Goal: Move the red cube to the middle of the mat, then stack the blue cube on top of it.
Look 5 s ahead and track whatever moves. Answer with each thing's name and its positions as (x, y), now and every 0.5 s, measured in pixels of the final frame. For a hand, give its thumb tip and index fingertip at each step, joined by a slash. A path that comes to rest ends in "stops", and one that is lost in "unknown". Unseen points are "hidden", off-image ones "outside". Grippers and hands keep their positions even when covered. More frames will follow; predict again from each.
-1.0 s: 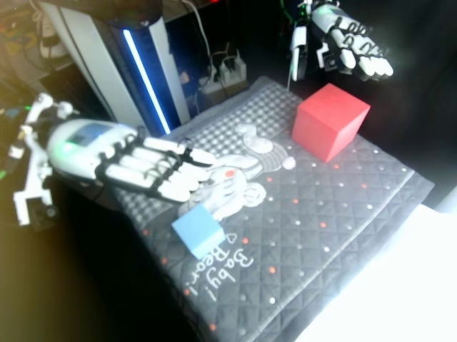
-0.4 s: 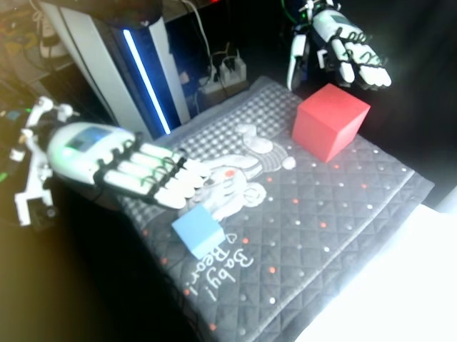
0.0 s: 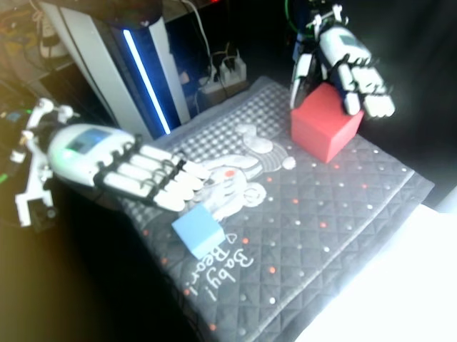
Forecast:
red cube: (328, 121) (326, 120) (327, 121) (329, 122) (319, 124) (303, 127) (288, 131) (279, 141) stops
left robot hand: (145, 176)/(209, 175) (144, 178)/(208, 177) (144, 179)/(208, 178) (145, 179)/(208, 178) (144, 180)/(207, 180) (143, 182)/(204, 182) (142, 183)/(203, 184) (143, 183)/(203, 184) (151, 191)/(209, 190) (161, 201)/(215, 198) (171, 210)/(222, 206)
right robot hand: (292, 109)/(353, 114) (290, 108)/(350, 116) (291, 110)/(348, 121) (293, 114)/(346, 127) (285, 112)/(330, 127) (269, 106)/(305, 124) (253, 104)/(285, 125) (237, 115)/(286, 143) (248, 110)/(307, 123) (265, 100)/(332, 94) (283, 90)/(358, 64)

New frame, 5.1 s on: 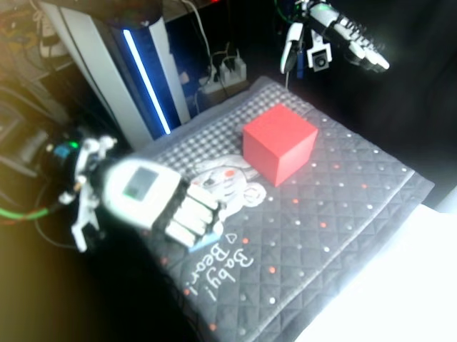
light blue cube: (197, 227) (223, 192) (249, 157) (275, 122) (278, 110) (274, 110) (283, 112) (294, 108) (300, 108) stops
left robot hand: (174, 212)/(223, 207) (198, 184)/(249, 169) (223, 155)/(276, 131) (248, 127)/(303, 93) (251, 116)/(306, 81) (248, 118)/(302, 78) (256, 119)/(313, 82) (262, 111)/(331, 71) (240, 111)/(324, 66) (184, 131)/(271, 95) (118, 175)/(181, 167)
right robot hand: (286, 88)/(363, 58) (287, 84)/(367, 58) (288, 79)/(372, 58) (289, 75)/(376, 58) (291, 75)/(378, 58) (291, 76)/(378, 58) (291, 77)/(379, 58) (290, 78)/(379, 59) (290, 78)/(379, 59) (288, 80)/(381, 53) (286, 85)/(384, 41)

